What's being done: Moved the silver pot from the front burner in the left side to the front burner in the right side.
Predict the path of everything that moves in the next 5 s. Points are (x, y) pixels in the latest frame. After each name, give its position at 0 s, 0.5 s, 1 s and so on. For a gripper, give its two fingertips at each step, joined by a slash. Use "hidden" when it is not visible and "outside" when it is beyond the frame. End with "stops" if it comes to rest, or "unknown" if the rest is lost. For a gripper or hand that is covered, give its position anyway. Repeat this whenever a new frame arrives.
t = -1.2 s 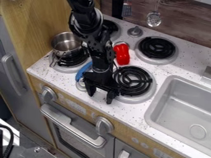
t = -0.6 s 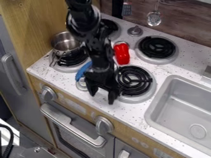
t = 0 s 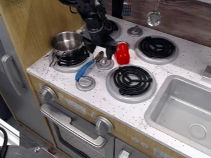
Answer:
silver pot: (67, 46) (67, 46) (67, 46) (67, 46) (80, 59) (96, 75) (114, 85) (135, 85) (136, 82) (133, 79) (131, 77)
black robot gripper: (91, 53)/(109, 59) (81, 40)/(100, 46) (72, 44)/(89, 50) (73, 49)/(83, 54) (89, 64)/(96, 68) (107, 82)/(113, 86) (126, 93)/(130, 98) (146, 96)/(150, 102) (146, 94)/(151, 100) (142, 91)/(146, 97) (139, 90)/(144, 95)

